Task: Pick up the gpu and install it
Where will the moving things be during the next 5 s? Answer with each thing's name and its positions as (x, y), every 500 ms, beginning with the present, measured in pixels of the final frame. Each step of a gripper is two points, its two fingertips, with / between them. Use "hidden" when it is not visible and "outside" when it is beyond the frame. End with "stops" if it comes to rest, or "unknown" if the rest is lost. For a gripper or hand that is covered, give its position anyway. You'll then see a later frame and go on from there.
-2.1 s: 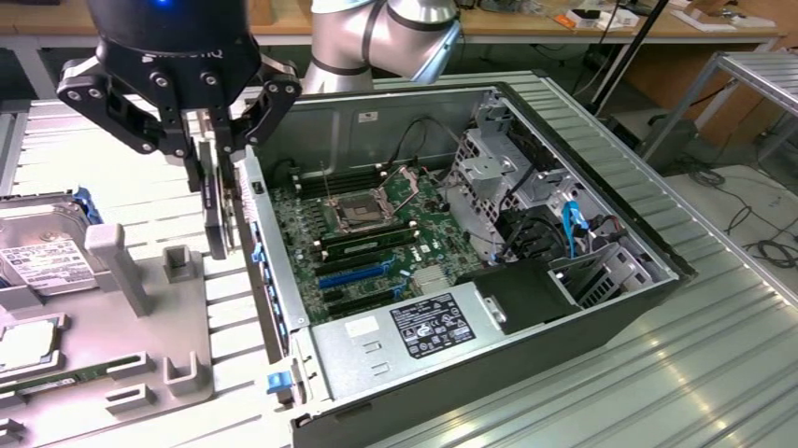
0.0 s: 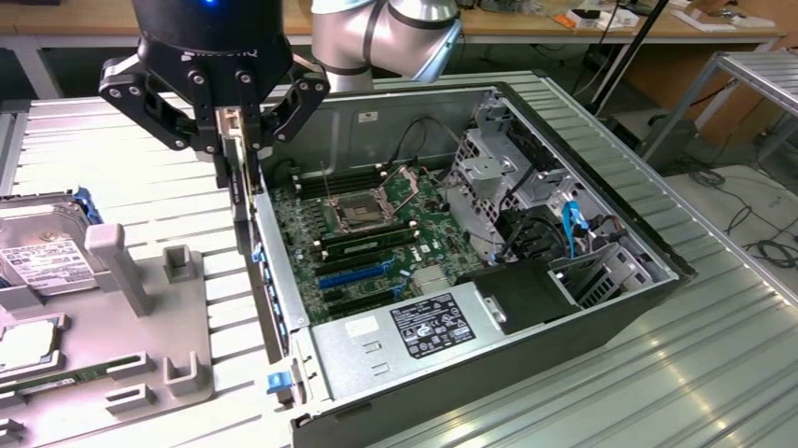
graphics card: (242, 187) (243, 187) (249, 186) (256, 184) (263, 183) (270, 182) (276, 181) (283, 179) (291, 178) (298, 176) (305, 175)
gripper: (249, 174)/(226, 176) (251, 174)/(228, 176) (260, 173)/(237, 175) (261, 172)/(238, 174) (271, 171)/(249, 173) (277, 170)/(255, 172) (284, 169)/(263, 171) (290, 168)/(269, 170) (295, 168)/(274, 170) (303, 167)/(282, 168) (311, 165)/(290, 167)

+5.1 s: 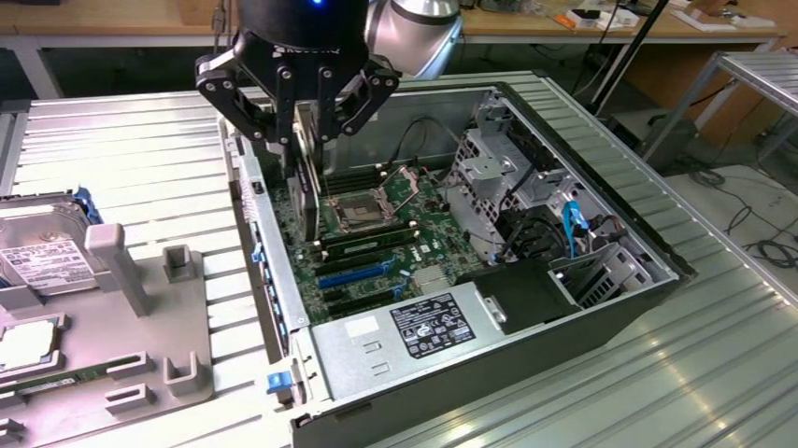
graphics card: (307, 174) (311, 174) (316, 173) (321, 172) (325, 172) (332, 171) (339, 170) (345, 169) (351, 168) (357, 166) (364, 165)
gripper: (312, 165)/(291, 167) (316, 165)/(296, 167) (321, 164)/(301, 166) (324, 164)/(304, 165) (329, 163)/(309, 165) (335, 162)/(315, 164) (342, 161)/(323, 163) (349, 160)/(330, 162) (356, 159)/(337, 161) (362, 158)/(344, 160) (370, 157)/(351, 159)

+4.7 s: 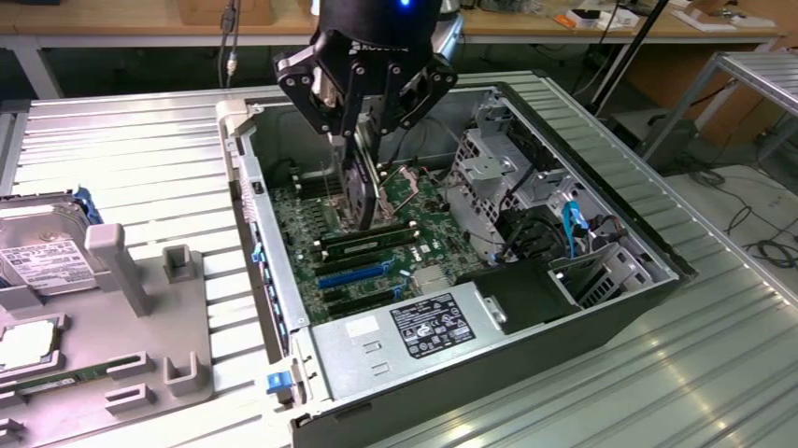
graphics card: (362, 165) (367, 164) (375, 162) (382, 161) (391, 160) (398, 159) stops
gripper: (366, 158)/(348, 160) (371, 157)/(353, 159) (380, 156)/(362, 158) (388, 155)/(370, 156) (398, 153)/(381, 155) (407, 152)/(390, 154) stops

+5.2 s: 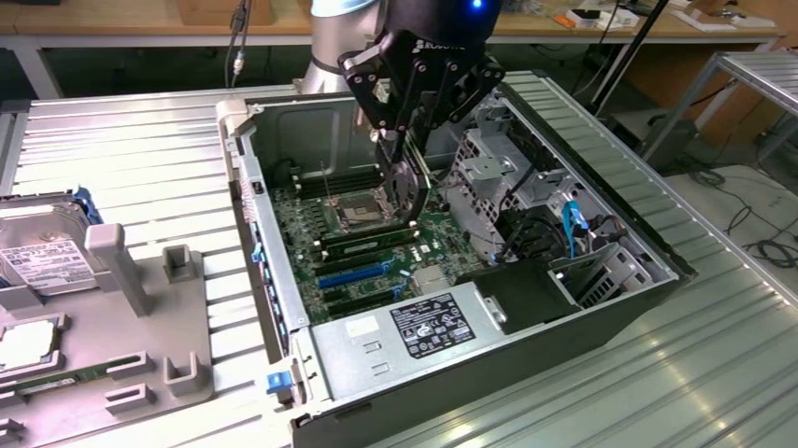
graphics card: (401, 158) (401, 157) (400, 157) (399, 156) (397, 155) (396, 154) (393, 154) (390, 153) stops

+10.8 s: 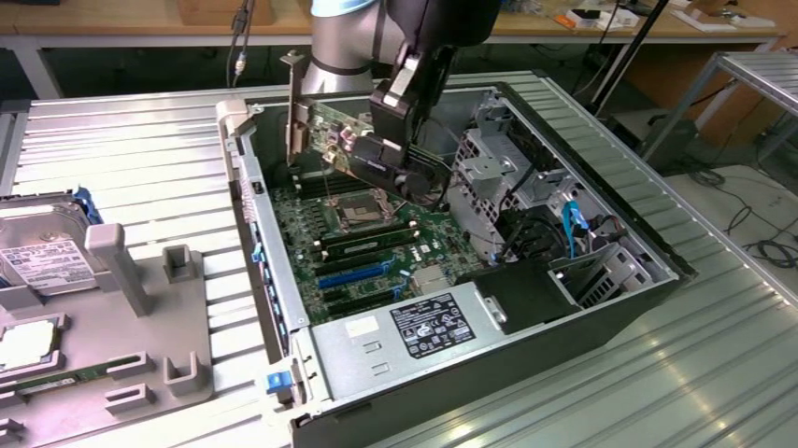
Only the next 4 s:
gripper: (399, 150)/(392, 160) (398, 150)/(392, 160) (400, 150)/(394, 160) (404, 149)/(399, 160) (408, 149)/(405, 160) (411, 148)/(409, 160) stops

